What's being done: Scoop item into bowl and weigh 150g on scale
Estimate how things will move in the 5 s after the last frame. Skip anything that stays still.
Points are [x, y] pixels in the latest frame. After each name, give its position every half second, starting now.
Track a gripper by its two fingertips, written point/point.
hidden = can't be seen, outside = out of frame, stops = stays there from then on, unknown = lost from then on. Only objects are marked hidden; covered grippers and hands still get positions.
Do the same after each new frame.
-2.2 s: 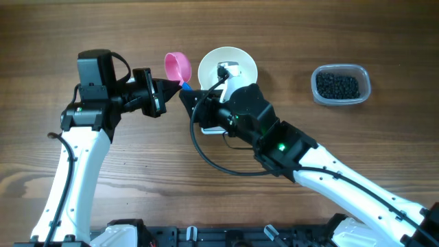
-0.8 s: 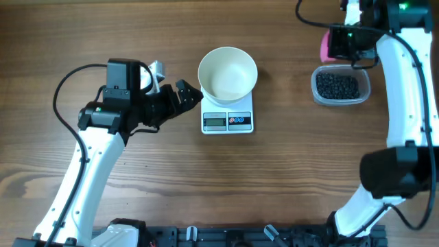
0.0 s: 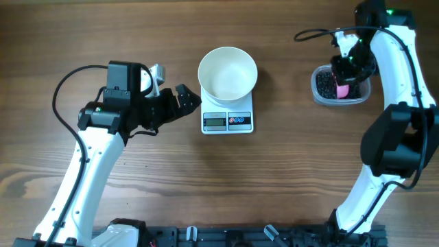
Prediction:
robot's left gripper: [174, 112]/[200, 100] [174, 113]/[200, 101] [173, 113]/[199, 101] [190, 105]/[226, 109] [238, 130]/[259, 154] [234, 124]/[253, 148] [233, 127]/[252, 152] [231, 121]/[250, 145] [232, 122]/[250, 147] [233, 123]/[248, 149] [238, 130]/[252, 157]
robot's right gripper: [340, 83]/[340, 83] [333, 80]/[359, 80] [338, 46]/[372, 46] [340, 40]/[374, 40] stops

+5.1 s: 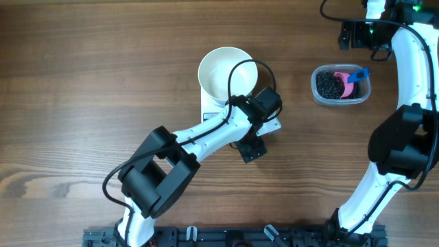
robot's left gripper: [238, 128]/[252, 155] [233, 125]/[248, 152] [234, 124]/[251, 149] [188, 97]/[222, 109] [85, 83]/[118, 67] [85, 86]/[118, 69] [85, 86]/[118, 69] [85, 86]/[118, 69] [89, 67]/[123, 54] [169, 88]/[192, 110] [178, 84]/[185, 116]

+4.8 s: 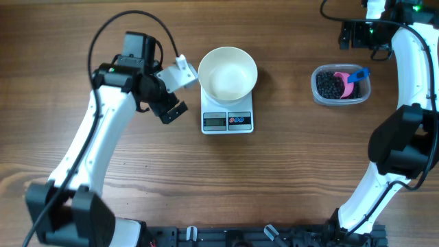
robot's left gripper: [167, 81]/[184, 110] [185, 88]/[186, 120] [191, 95]/[191, 125] [190, 96]/[188, 127] [191, 96]/[190, 126] [191, 95]/[190, 126] [201, 100]/[197, 131] [199, 97]/[196, 127] [194, 93]/[193, 124] stops
robot's right gripper: [340, 39]/[374, 40] [340, 39]/[374, 40] [340, 39]/[374, 40] [340, 39]/[374, 40] [340, 39]/[374, 40] [340, 39]/[374, 40] [340, 39]/[374, 40] [340, 39]/[374, 40] [340, 39]/[374, 40] [341, 36]/[375, 36] [351, 29]/[388, 29]

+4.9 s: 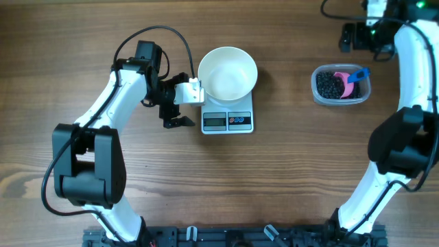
pink scoop with blue handle: [348, 82] [348, 82] [348, 82] [348, 82] [348, 82] [348, 82] [349, 83] [357, 74] [345, 84] [350, 83] [357, 78]
robot's right gripper: [341, 42]/[376, 42] [350, 66]/[383, 68] [349, 72]/[362, 72] [353, 76]/[357, 76] [348, 80]/[360, 81] [354, 71]/[355, 71] [358, 72]/[359, 73] [358, 61]/[359, 61] [334, 75]/[335, 75] [359, 75]/[360, 75] [382, 76]/[382, 76]

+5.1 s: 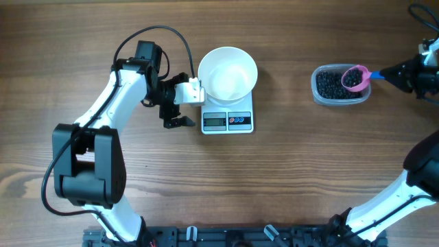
pink scoop with blue handle: [359, 78] [355, 66] [314, 61] [273, 56] [240, 51] [237, 47] [233, 46] [233, 44] [233, 43] [235, 39] [333, 35]
robot's right gripper: [382, 73]/[382, 73] [379, 63]/[379, 63] [294, 37]/[294, 37] [258, 47]/[258, 47] [253, 45]/[254, 45] [249, 42]/[250, 42] [248, 42]/[248, 42] [245, 42]/[245, 41] [248, 40]/[248, 40] [250, 35]/[250, 35] [354, 31]/[355, 31]

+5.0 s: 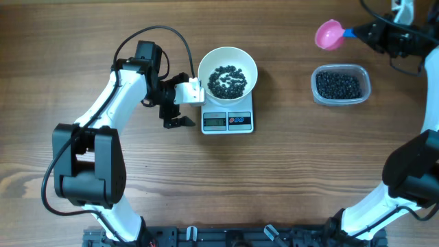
pink scoop with blue handle: [333, 35] [351, 47] [365, 36] [370, 67] [356, 77] [346, 82] [348, 82] [355, 72] [351, 48] [284, 43] [242, 56]
robot's right gripper: [354, 31]/[355, 31] [367, 45]/[368, 46] [372, 37]/[373, 37] [374, 59]/[375, 59] [362, 69]/[363, 69] [343, 76]/[343, 76] [361, 74]/[361, 74] [379, 73]/[379, 74] [378, 47]/[378, 47] [312, 36]/[312, 36] [254, 51]/[255, 51]

